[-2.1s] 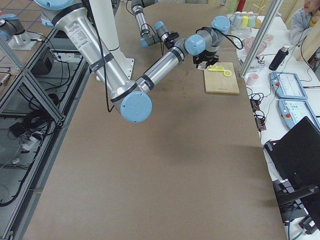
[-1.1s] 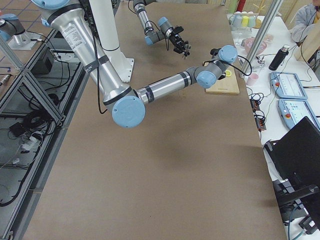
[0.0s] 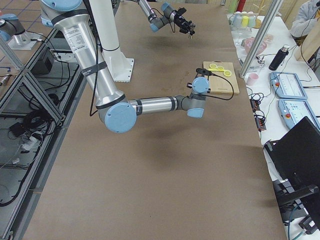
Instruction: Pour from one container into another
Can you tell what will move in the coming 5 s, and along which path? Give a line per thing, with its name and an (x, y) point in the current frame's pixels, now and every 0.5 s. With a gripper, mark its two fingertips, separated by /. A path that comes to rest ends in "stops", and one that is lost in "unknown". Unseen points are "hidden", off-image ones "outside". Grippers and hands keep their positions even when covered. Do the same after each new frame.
steel jigger: (191, 32) (193, 25) (194, 22) (194, 20) (191, 20) (189, 21) (187, 22) (186, 23) (185, 25) (183, 27) (181, 28)
robot's left gripper: (195, 34)/(193, 35) (197, 27)/(195, 28) (197, 26)/(196, 27) (197, 22)/(196, 23) (192, 21)/(192, 23) (191, 21)/(191, 23) (190, 22)/(190, 23) (188, 23)/(189, 25) (186, 26)/(187, 26) (185, 27)/(185, 28) (183, 28)/(184, 29)
robot's right gripper: (195, 88)/(202, 90) (191, 99)/(198, 100) (188, 102)/(194, 104) (184, 112)/(191, 113) (179, 116)/(186, 117) (176, 118)/(183, 118) (176, 120)/(183, 121) (176, 120)/(183, 121) (175, 119)/(185, 120) (174, 119)/(187, 120) (177, 119)/(190, 120)

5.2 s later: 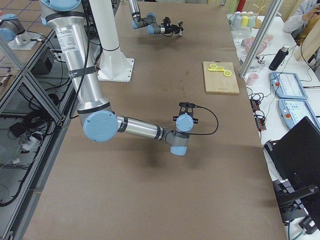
robot's left gripper: (183, 29)/(183, 30) (182, 29)/(183, 30) (182, 28)/(183, 30) (181, 27)/(183, 30) (178, 25)/(180, 30) (176, 23)/(178, 28) (174, 17)/(176, 22) (174, 13)/(175, 18) (175, 15)/(176, 21) (186, 16)/(186, 24) (200, 19)/(197, 28)
robot's right gripper: (179, 118)/(193, 120) (184, 115)/(198, 117) (189, 113)/(203, 115) (202, 112)/(215, 118) (214, 124)/(227, 133) (220, 137)/(231, 149) (210, 145)/(214, 162) (193, 149)/(194, 167) (172, 150)/(173, 168) (173, 152)/(174, 169) (172, 154)/(174, 171)

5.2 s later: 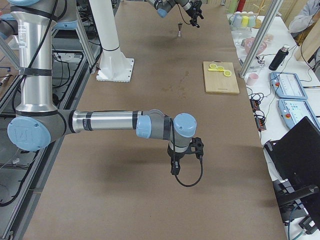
robot's left gripper: (203, 20)/(199, 27) (203, 15)/(200, 21) (196, 7)/(196, 11) (184, 1)/(184, 4) outside/(180, 1) stops

